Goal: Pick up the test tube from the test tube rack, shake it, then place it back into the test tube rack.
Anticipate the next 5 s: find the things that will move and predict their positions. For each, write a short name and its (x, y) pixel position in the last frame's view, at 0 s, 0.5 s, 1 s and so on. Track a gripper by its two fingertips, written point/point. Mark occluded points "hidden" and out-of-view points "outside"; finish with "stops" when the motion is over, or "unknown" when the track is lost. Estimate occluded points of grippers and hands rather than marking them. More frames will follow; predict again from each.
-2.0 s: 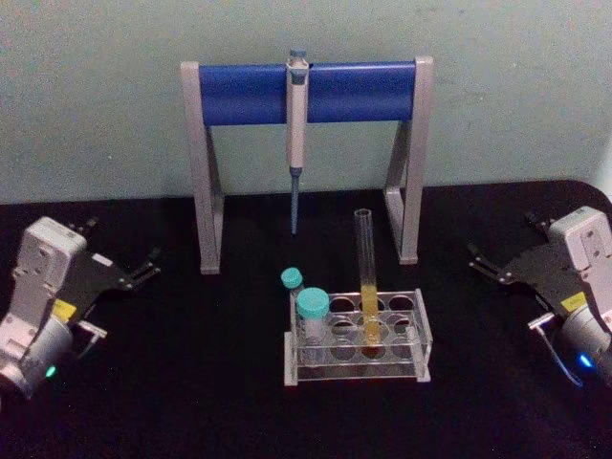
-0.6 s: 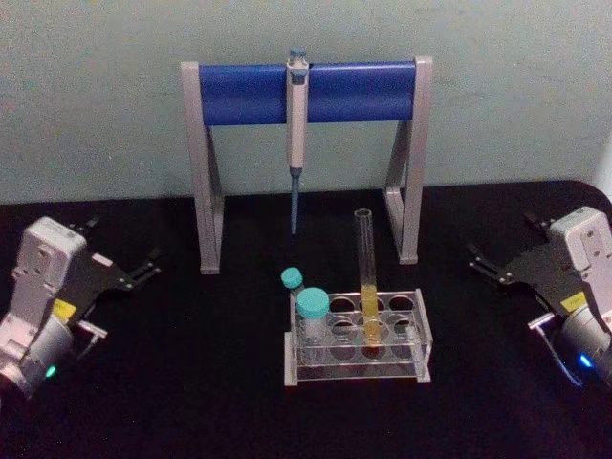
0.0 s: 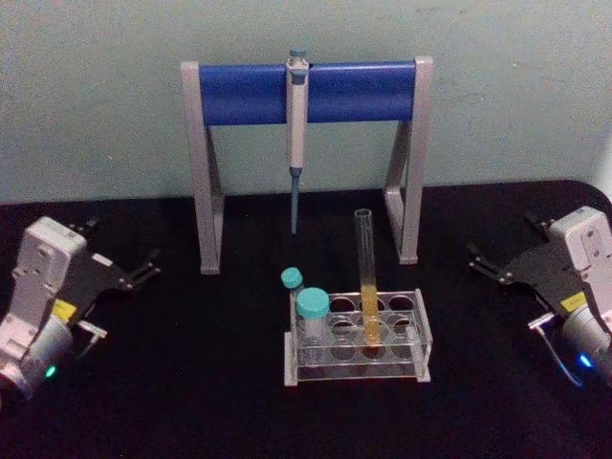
glass test tube with yellow liquid: (367, 284) (367, 284) (367, 284) (367, 284) (367, 284) (367, 284) (367, 284) (369, 283) (371, 282) (374, 273) (378, 262)
robot's right gripper: (475, 245)/(529, 215) (475, 245)/(530, 215) (455, 250)/(508, 219) (411, 269)/(455, 235) (376, 282)/(411, 246) (350, 269)/(383, 234) (344, 265)/(377, 231) (346, 262)/(373, 233) (355, 254)/(367, 241) (358, 252)/(366, 244) (361, 250)/(369, 241)

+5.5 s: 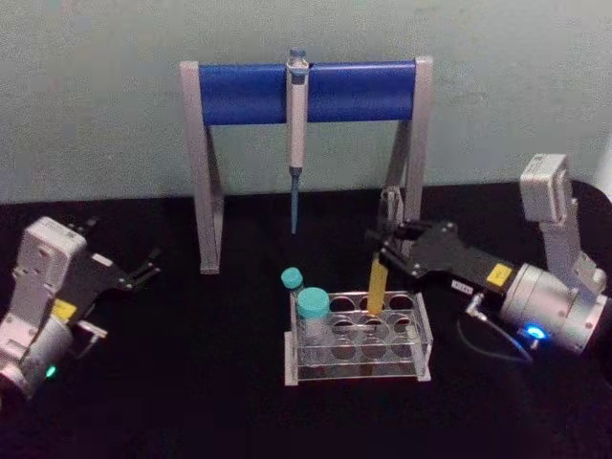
glass test tube with yellow liquid: (382, 251) (382, 212) (394, 206) (388, 209) (368, 216) (374, 206) (393, 208) (396, 225) (378, 230) (383, 202) (389, 196)
robot's right gripper: (371, 232)/(380, 221) (372, 187)/(381, 177) (374, 179)/(384, 169) (400, 209)/(410, 199) (355, 213)/(364, 203) (364, 182)/(374, 173) (381, 182)/(392, 173) (391, 210)/(401, 200) (355, 201)/(364, 191) (372, 173)/(383, 164) (372, 173)/(383, 164)

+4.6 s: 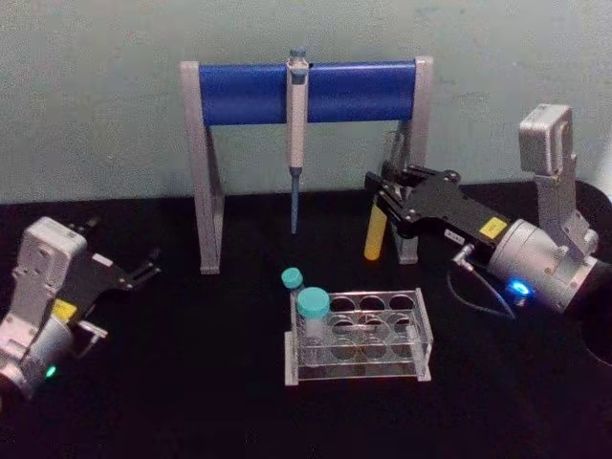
glass test tube with yellow liquid: (383, 196) (390, 197) (394, 205) (384, 230) (361, 209) (369, 202) (375, 197) (374, 199) (375, 202) (382, 218) (386, 239)
robot's right gripper: (374, 173)/(384, 164) (372, 173)/(382, 164) (392, 180)/(403, 171) (367, 213)/(377, 203) (354, 182)/(364, 172) (366, 176)/(377, 167) (366, 175)/(376, 166) (364, 176)/(375, 167) (364, 178)/(374, 169) (373, 195)/(383, 186) (378, 217)/(388, 208)

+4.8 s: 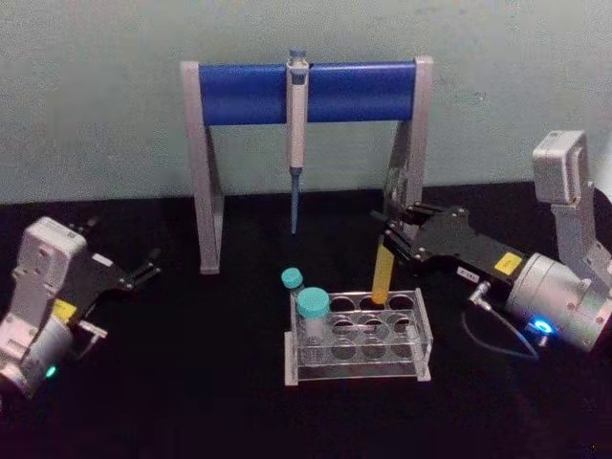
glass test tube with yellow liquid: (387, 237) (385, 241) (380, 251) (374, 265) (373, 277) (374, 284) (375, 286) (365, 284) stops
robot's right gripper: (378, 214)/(388, 204) (374, 218)/(385, 209) (369, 223)/(379, 215) (362, 243)/(371, 233) (362, 254)/(371, 245) (363, 259)/(373, 251) (364, 261)/(373, 252) (358, 264)/(376, 248) (349, 272)/(385, 240) (354, 273)/(393, 238) (422, 255)/(473, 228)

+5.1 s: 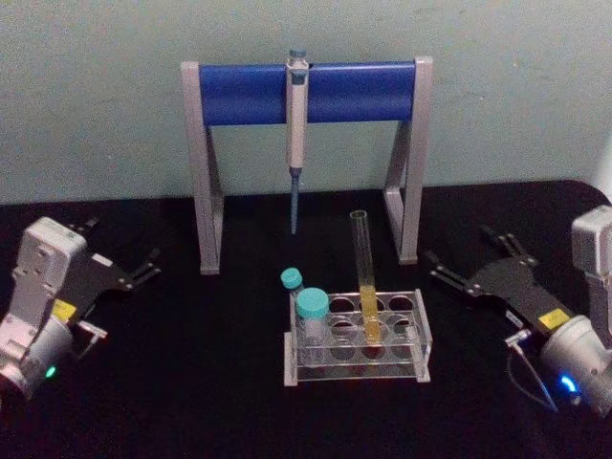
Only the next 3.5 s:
robot's right gripper: (436, 254)/(491, 229) (455, 280)/(513, 263) (443, 296)/(497, 278) stops

